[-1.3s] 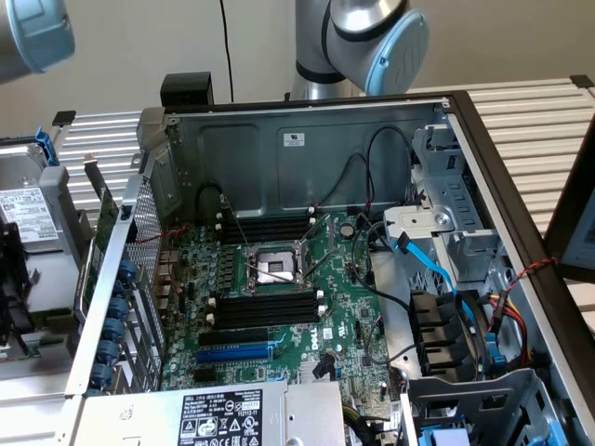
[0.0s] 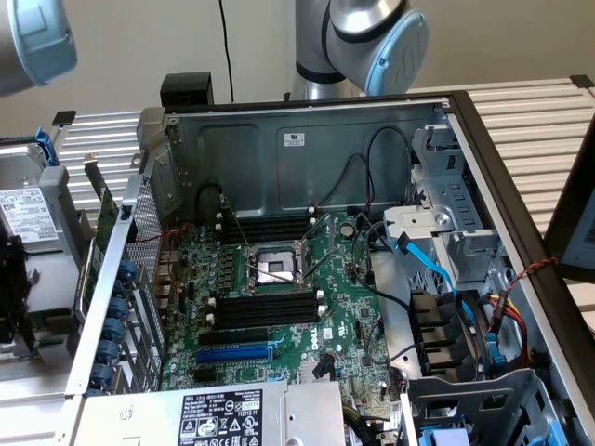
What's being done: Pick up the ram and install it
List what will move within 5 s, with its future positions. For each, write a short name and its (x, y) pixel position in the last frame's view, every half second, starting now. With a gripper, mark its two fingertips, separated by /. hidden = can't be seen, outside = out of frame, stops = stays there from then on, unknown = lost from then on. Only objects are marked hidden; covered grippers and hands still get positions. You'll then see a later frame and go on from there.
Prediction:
green RAM stick: (13, 358) (10, 342) (7, 327) (5, 312) (2, 296) (2, 284) (2, 272) (2, 260) (2, 248) (10, 241) (20, 235)

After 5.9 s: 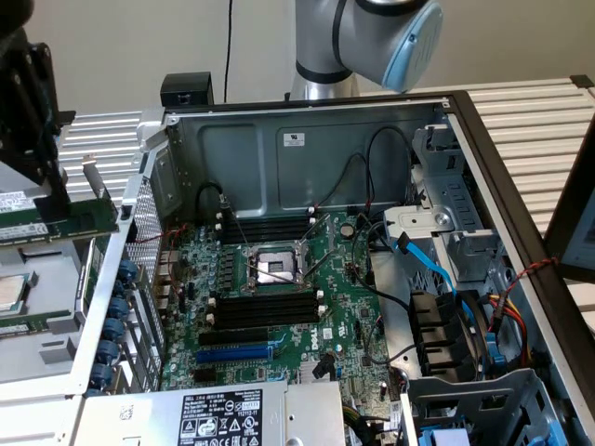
green RAM stick: (39, 225) (62, 223) (87, 220) (113, 218) (142, 215) (166, 212) (186, 209) (205, 206) (224, 204) (243, 201) (253, 199)
black robot gripper: (55, 221)/(60, 216) (80, 219)/(85, 213) (106, 216)/(111, 211) (134, 214)/(138, 208) (160, 210)/(164, 205) (186, 207)/(189, 202) (208, 205)/(210, 199) (227, 202)/(229, 197) (246, 200)/(247, 194) (266, 197)/(266, 192) (276, 195)/(276, 189)

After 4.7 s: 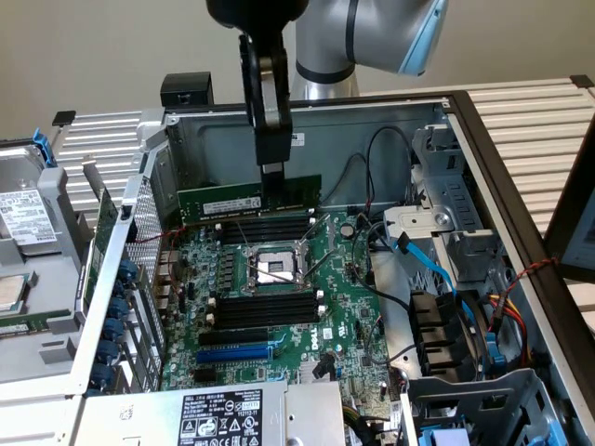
green RAM stick: (250, 200) (254, 199) (257, 195) (260, 187) (261, 180) (262, 176) (263, 172) (264, 170) stops
black robot gripper: (273, 196)/(273, 190) (277, 194)/(277, 189) (281, 190)/(281, 185) (282, 183)/(282, 178) (284, 176)/(284, 171) (284, 173)/(284, 168) (284, 169)/(284, 165) stops

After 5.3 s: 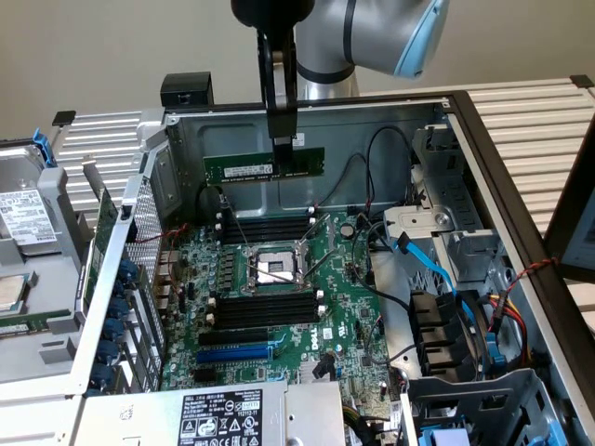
green RAM stick: (264, 165) (264, 169) (264, 172) (264, 177) (264, 191) (264, 204) (264, 208) (265, 210) (265, 211) (265, 216) (265, 222)
black robot gripper: (284, 164)/(284, 160) (284, 167)/(284, 162) (284, 170)/(284, 165) (283, 175)/(283, 170) (282, 188)/(282, 183) (281, 202)/(281, 197) (282, 205)/(282, 201) (282, 208)/(282, 203) (283, 208)/(283, 203) (283, 214)/(283, 209) (283, 219)/(283, 214)

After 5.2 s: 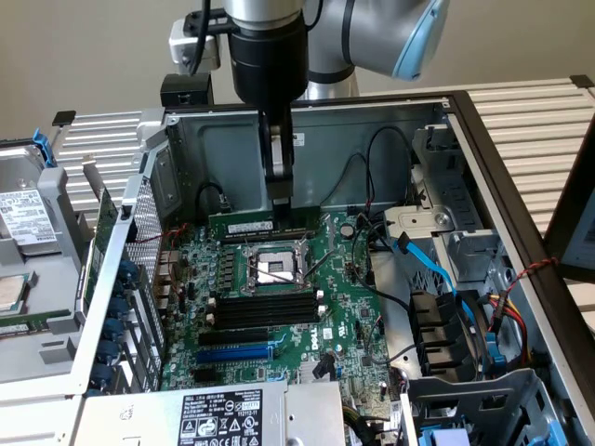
green RAM stick: (265, 224) (265, 228) (264, 233) (264, 237) (264, 242) (263, 247) (263, 255) (263, 263) (264, 271) (265, 277) (265, 282)
black robot gripper: (283, 221)/(283, 216) (282, 226)/(282, 221) (282, 230)/(282, 225) (281, 234)/(281, 230) (281, 239)/(281, 234) (280, 244)/(280, 240) (280, 253)/(280, 248) (280, 261)/(280, 256) (280, 269)/(280, 265) (281, 275)/(281, 270) (281, 280)/(281, 276)

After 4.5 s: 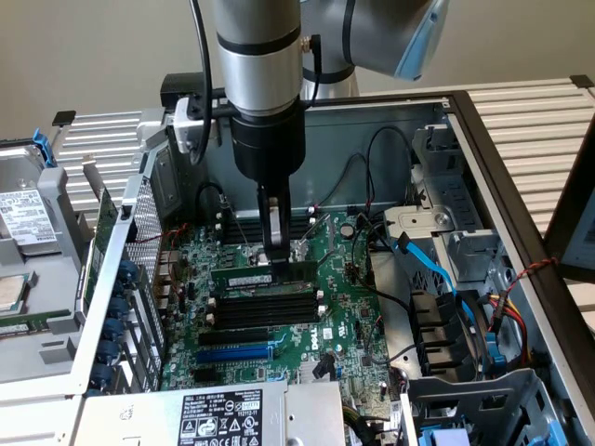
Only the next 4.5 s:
green RAM stick: (265, 277) (265, 282) (265, 286) (265, 290) (265, 292) (266, 295) stops
black robot gripper: (281, 275)/(281, 270) (281, 280)/(281, 276) (280, 285)/(280, 280) (280, 288)/(280, 283) (280, 290)/(280, 286) (281, 293)/(281, 288) stops

